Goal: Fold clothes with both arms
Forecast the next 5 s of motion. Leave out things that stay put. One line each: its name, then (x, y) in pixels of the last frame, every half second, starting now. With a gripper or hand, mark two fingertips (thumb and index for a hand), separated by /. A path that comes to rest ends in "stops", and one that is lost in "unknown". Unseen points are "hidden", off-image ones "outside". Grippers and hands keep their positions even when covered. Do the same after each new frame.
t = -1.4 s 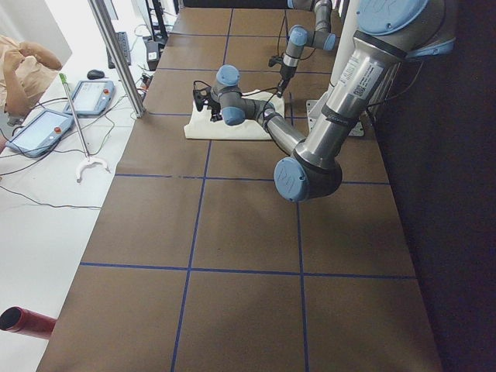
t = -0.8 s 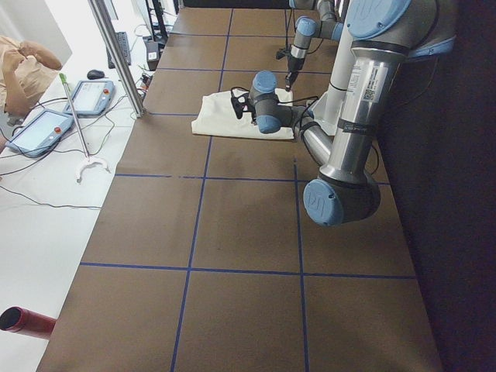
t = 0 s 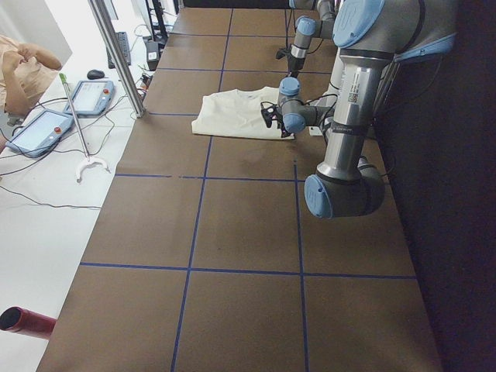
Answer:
cream shirt: (244, 115) (244, 115) (244, 115) (244, 114) (244, 113) (243, 114) (242, 115) (237, 115) (230, 115) stops
robot's left gripper: (283, 137)/(280, 129) (288, 139)/(285, 131) (292, 140)/(289, 134) (291, 137)/(291, 136) (292, 129)/(292, 129) (297, 115)/(297, 115) (280, 110)/(280, 110) (236, 117)/(236, 117) (220, 121)/(220, 121) (214, 121)/(214, 121) (207, 121)/(207, 116)
robot's right gripper: (287, 91)/(287, 91) (287, 91)/(288, 91) (288, 91)/(288, 91) (288, 91)/(288, 91) (288, 91)/(288, 91) (293, 89)/(293, 89) (278, 81)/(278, 81) (241, 79)/(241, 79) (223, 86)/(223, 86) (219, 91)/(219, 91) (217, 94)/(217, 94)

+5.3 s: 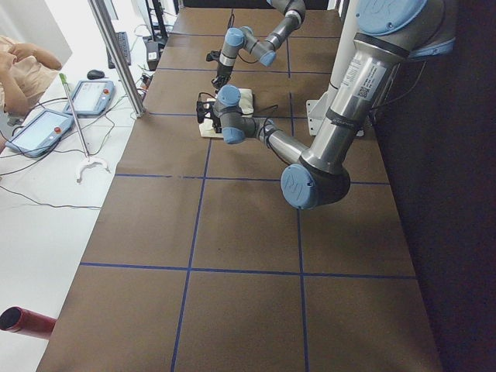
robot's left gripper: (214, 126)/(214, 125) (228, 130)/(228, 130) (233, 128)/(233, 128) (247, 127)/(247, 127) (259, 121)/(259, 121) (240, 115)/(240, 115) (239, 127)/(239, 127) (242, 131)/(242, 131) (239, 135)/(239, 135) (232, 132)/(232, 132) (225, 129)/(225, 129)
robot's right gripper: (217, 94)/(217, 94) (216, 93)/(216, 93) (215, 93)/(215, 92) (215, 93)/(216, 92) (215, 93)/(216, 93) (215, 93)/(216, 93) (215, 93)/(216, 92) (216, 92)/(216, 92) (211, 89)/(215, 86) (219, 92)/(228, 87) (228, 102)/(232, 99)

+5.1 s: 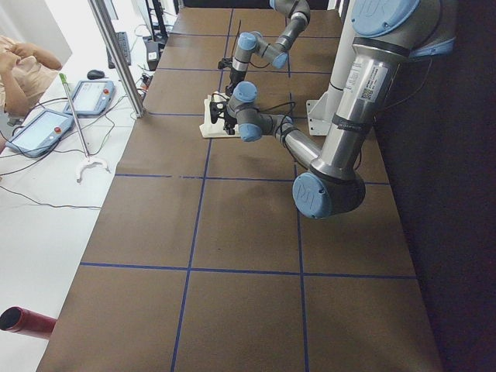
hand on the left: (13, 60)/(19, 56) (13, 60)/(19, 56) (13, 59)/(19, 55) (13, 58)/(19, 55) (13, 58)/(17, 54) (14, 57)/(14, 52) (15, 56)/(10, 51) (48, 64)/(48, 58) (83, 74)/(90, 67) (95, 77)/(104, 71) (95, 77)/(104, 72)
hand on the right: (17, 56)/(12, 51) (17, 55)/(12, 50) (18, 55)/(12, 51) (18, 55)/(13, 51) (17, 55)/(13, 51) (15, 54)/(10, 51) (12, 54)/(6, 51) (27, 53)/(26, 53) (44, 51)/(47, 55) (57, 53)/(62, 57) (67, 56)/(74, 60)
robot's left gripper: (225, 129)/(225, 129) (224, 130)/(224, 129) (223, 128)/(223, 128) (216, 114)/(216, 114) (216, 113)/(216, 113) (217, 110)/(217, 110) (223, 113)/(223, 112) (214, 116)/(214, 116) (183, 123)/(183, 123) (165, 149)/(165, 149) (135, 178)/(135, 178)
robot's right gripper: (226, 103)/(228, 101) (211, 104)/(211, 104) (195, 88)/(195, 88) (199, 70)/(199, 70) (202, 65)/(202, 65) (202, 66)/(202, 66) (203, 67)/(203, 67) (203, 67)/(203, 67) (203, 66)/(203, 66) (199, 47)/(199, 47) (197, 13)/(197, 13)

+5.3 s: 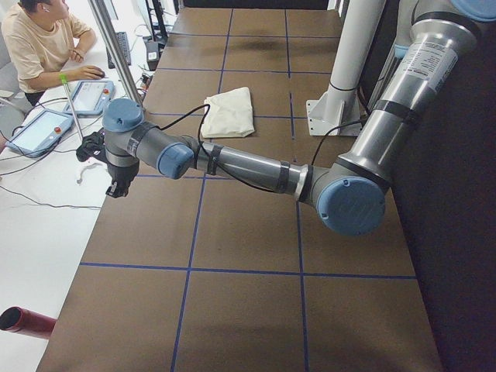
hand on the right: (73, 57)/(80, 61) (71, 57)/(78, 62) (85, 47)/(91, 47) (101, 37)/(106, 33) (114, 37)/(120, 33) (119, 37)/(126, 33) (114, 38)/(120, 35) (102, 41)/(108, 39) (99, 43)/(105, 41) stops
robot's left gripper: (124, 193)/(124, 193) (162, 222)/(169, 203) (188, 246)/(197, 220) (195, 233)/(204, 206) (198, 230)/(206, 204) (199, 236)/(207, 209) (204, 249)/(211, 222) (215, 261)/(220, 233) stops
robot's right gripper: (203, 2)/(203, 2) (224, 5)/(225, 1) (230, 9)/(231, 2) (233, 11)/(234, 5) (234, 10)/(235, 5) (234, 8)/(234, 2) (239, 7)/(239, 2) (245, 8)/(246, 2) stops

